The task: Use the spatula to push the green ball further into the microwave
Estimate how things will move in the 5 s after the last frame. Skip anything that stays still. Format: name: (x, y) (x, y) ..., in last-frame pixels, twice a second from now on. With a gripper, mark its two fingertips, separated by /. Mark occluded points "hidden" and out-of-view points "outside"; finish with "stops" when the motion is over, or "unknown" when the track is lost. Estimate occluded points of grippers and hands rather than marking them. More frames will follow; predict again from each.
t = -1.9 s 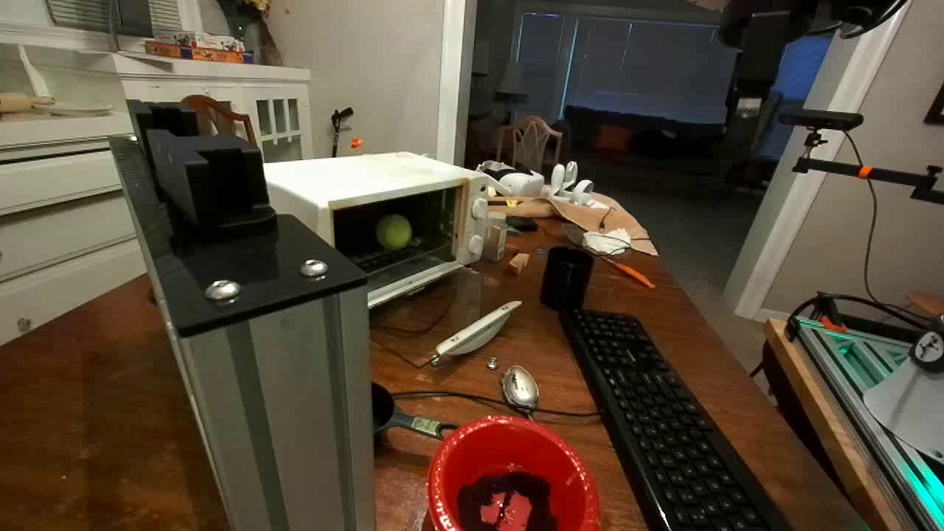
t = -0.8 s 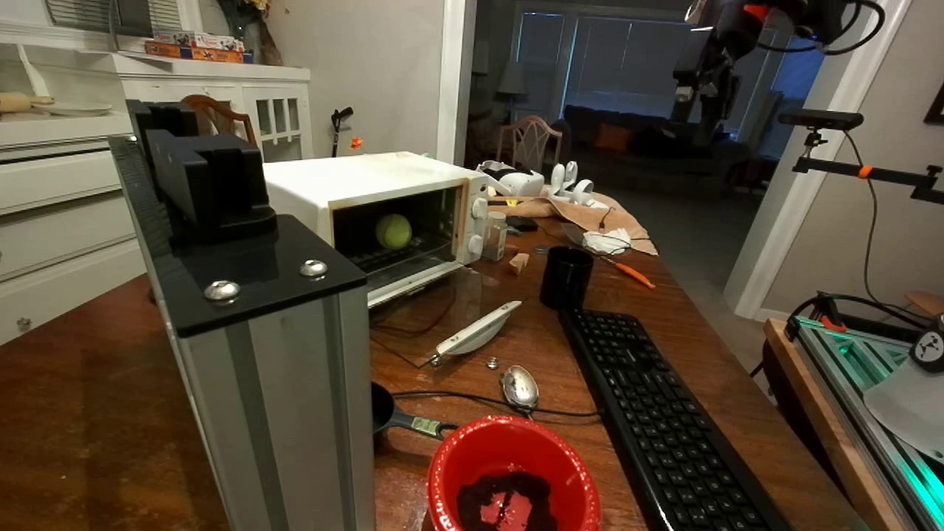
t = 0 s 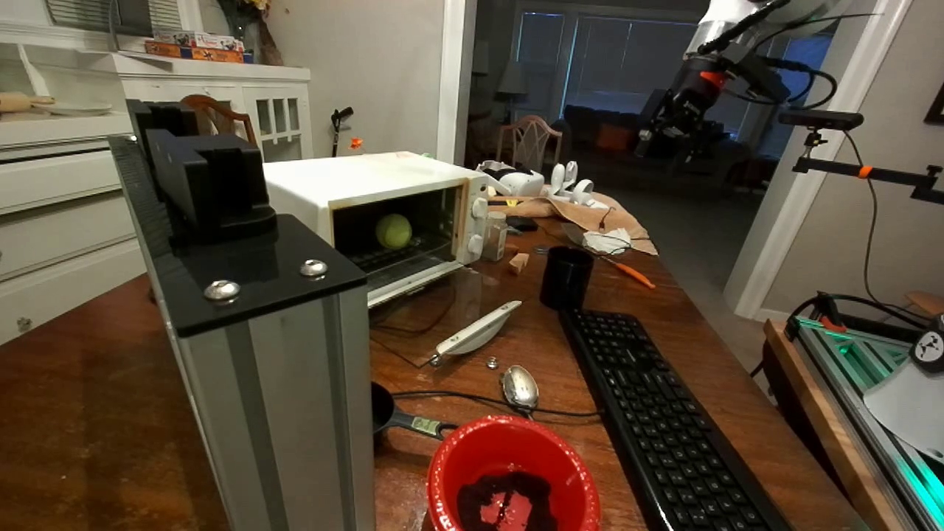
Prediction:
gripper: (671, 173)/(641, 158) (662, 202)/(632, 192) (662, 218)/(632, 210) (662, 233)/(633, 227) (648, 249)/(621, 243) (644, 261)/(618, 257) (648, 268)/(624, 265) (644, 274)/(623, 272) (640, 276)/(623, 275) stops

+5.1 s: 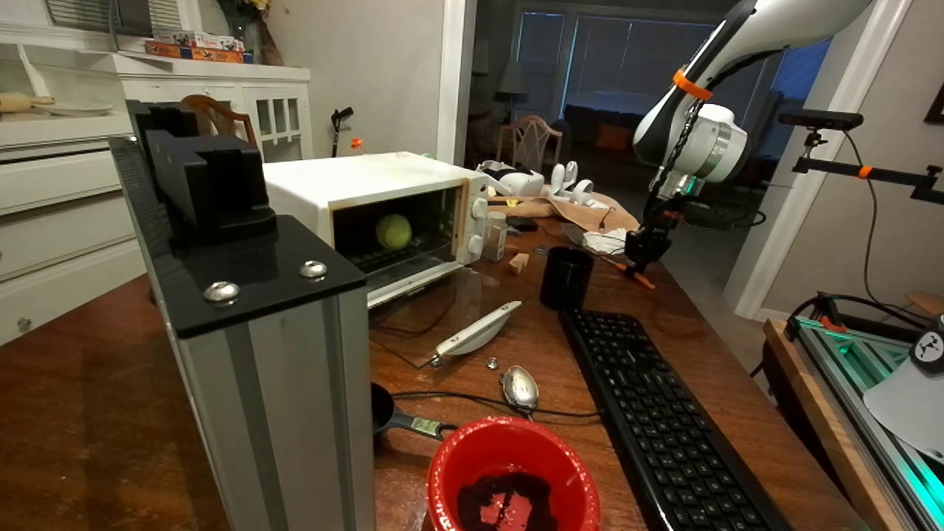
spatula with orange handle: (608, 258) (609, 258) (652, 260) (662, 257) (667, 264) (678, 257) (690, 243) (691, 231) (685, 222) (676, 204) (673, 216)
crumpled white paper towel: (606, 242) (608, 242) (634, 239) stops
gripper: (635, 277)/(628, 276) (635, 276)/(630, 276) (679, 275)/(672, 277) (692, 267)/(685, 269) (706, 270)/(699, 273) (720, 259)/(712, 262) (720, 247)/(710, 250) (721, 238)/(710, 241) (722, 230)/(712, 232) (727, 216)/(720, 217) (721, 208)/(718, 210)

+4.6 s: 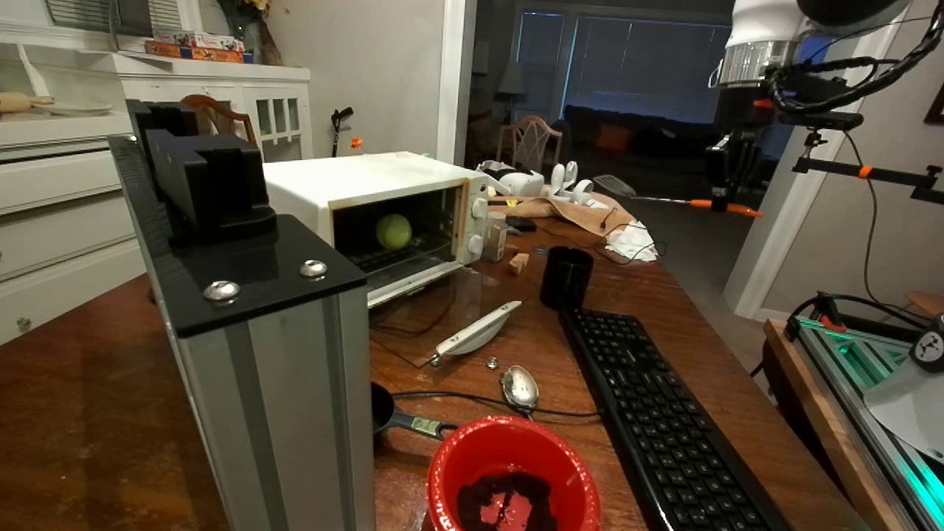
spatula with orange handle: (674, 201) (673, 220) (672, 239) (671, 254) (654, 255) (603, 256) (558, 255) (530, 255) (513, 255) (502, 254) (493, 253)
gripper: (724, 211)/(718, 212) (722, 211)/(719, 214) (735, 238)/(734, 243) (740, 256)/(740, 261) (731, 257)/(732, 263) (666, 264)/(665, 269) (601, 258)/(597, 262) (578, 257)/(573, 261) (573, 256)/(568, 260) (555, 253)/(549, 257) (551, 252)/(544, 255)

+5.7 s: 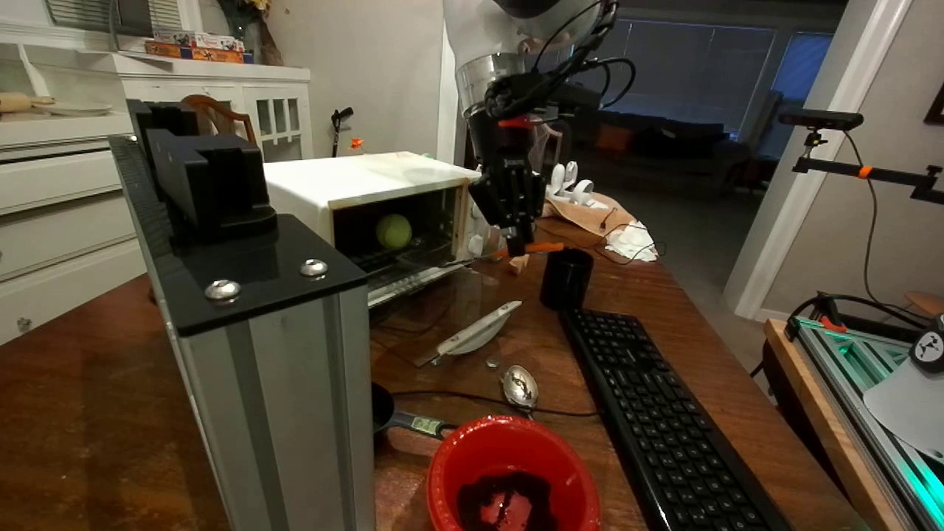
spatula with orange handle: (474, 257) (462, 257) (450, 257) (444, 254) (440, 254) (435, 253) (424, 251) (414, 249) (412, 248) (406, 246) (399, 243)
green ball: (394, 232) (394, 232) (394, 232) (388, 229) (386, 229) (382, 226) (371, 221) (362, 217) stops
gripper: (528, 253)/(520, 255) (513, 256)/(505, 259) (503, 254)/(494, 256) (493, 253)/(484, 255) (489, 253)/(480, 256) (479, 253)/(469, 256) (463, 257)/(453, 259) (463, 261)/(452, 263) (462, 261)/(452, 264) (450, 256)/(441, 258) (445, 254)/(435, 257)

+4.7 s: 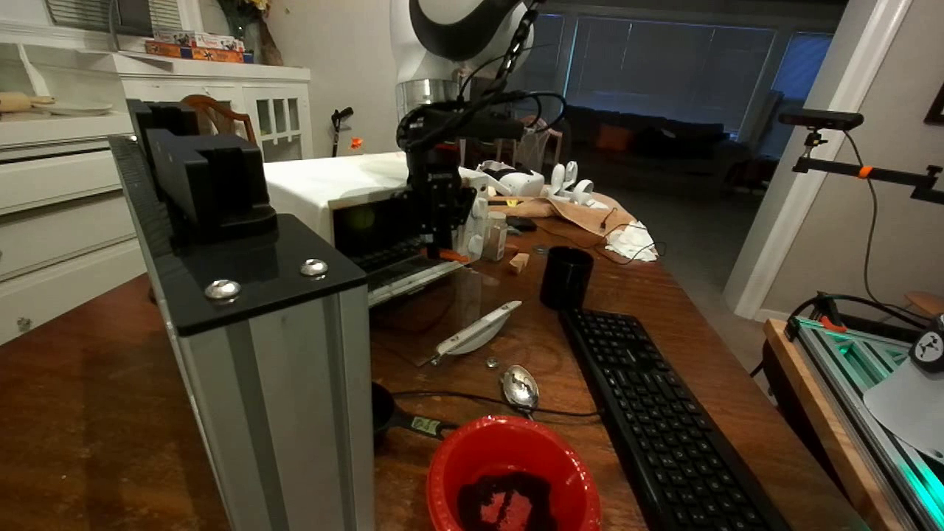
gripper: (447, 255)/(437, 258) (442, 250)/(432, 253) (439, 244)/(429, 246) (444, 245)/(433, 248) (440, 239)/(429, 242) (432, 242)/(422, 244) (427, 242)/(417, 244) (426, 242)/(416, 244) (429, 252)/(419, 254) (437, 266)/(427, 269) (450, 278)/(440, 281)

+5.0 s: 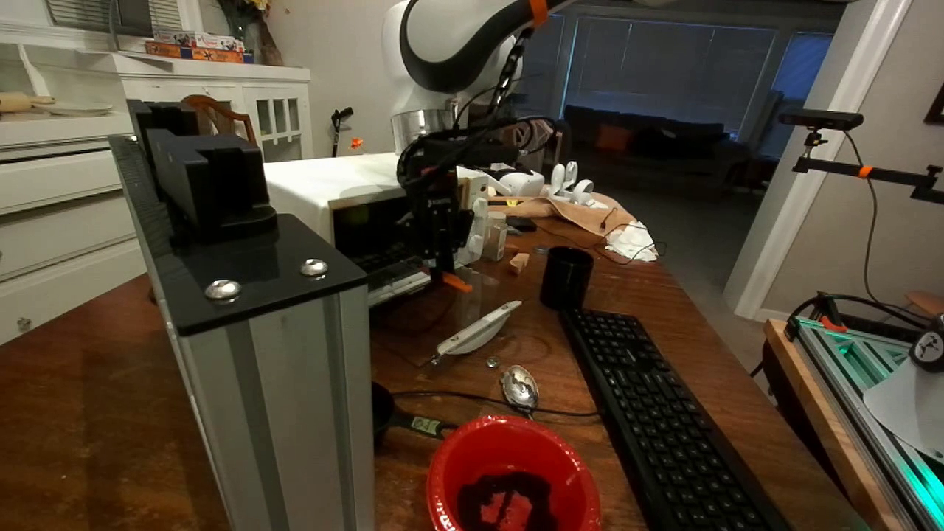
spatula with orange handle: (411, 258) (423, 265) (444, 265) (468, 263) (514, 259) (564, 252) (595, 235) (583, 218) (575, 210) (584, 214) (575, 220)
gripper: (450, 278)/(440, 281) (462, 286)/(453, 290) (483, 282)/(474, 286) (512, 275)/(503, 278) (565, 270)/(558, 273) (619, 255)/(613, 259) (657, 232)/(651, 233) (612, 222)/(603, 221) (592, 228)/(583, 226) (591, 237)/(582, 235) (578, 239)/(570, 236)

